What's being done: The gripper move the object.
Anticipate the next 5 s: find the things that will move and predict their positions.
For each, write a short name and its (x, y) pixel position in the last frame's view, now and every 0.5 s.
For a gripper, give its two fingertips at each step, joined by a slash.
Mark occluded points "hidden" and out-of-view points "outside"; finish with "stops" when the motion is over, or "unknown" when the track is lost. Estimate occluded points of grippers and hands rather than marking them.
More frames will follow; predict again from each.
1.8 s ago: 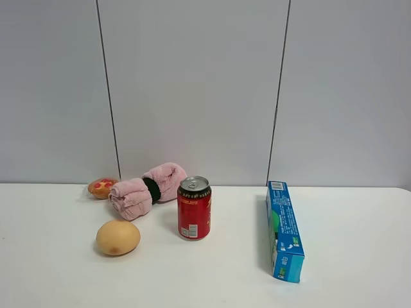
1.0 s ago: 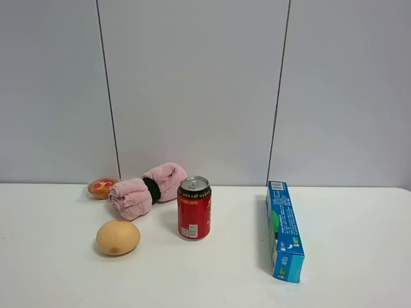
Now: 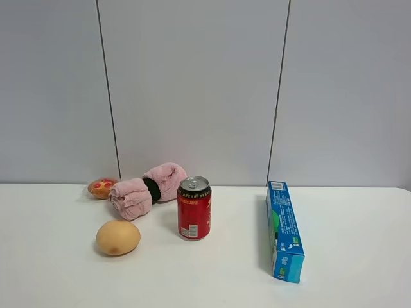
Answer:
blue and green toothpaste box: (284, 230) (284, 230) (284, 230) (284, 230) (284, 230) (284, 230) (284, 222) (283, 212) (283, 203) (229, 108) (172, 103)
black robot gripper: outside outside outside (289, 155)/(348, 159) (263, 213)/(319, 218) (264, 229)/(317, 231) (265, 226)/(311, 226) (265, 219)/(304, 218) (265, 213)/(298, 209) (214, 127)/(240, 117) (168, 127)/(185, 114)

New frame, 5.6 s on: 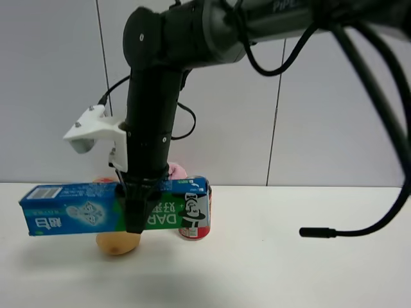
blue and green toothpaste box: (116, 207) (115, 237) (116, 260) (120, 273) stops
black robot gripper: (134, 232)/(137, 217) (132, 261)/(135, 244) (131, 284)/(134, 266) (132, 300)/(136, 280) (134, 302)/(137, 277) (115, 223)/(141, 189) outside outside outside outside outside

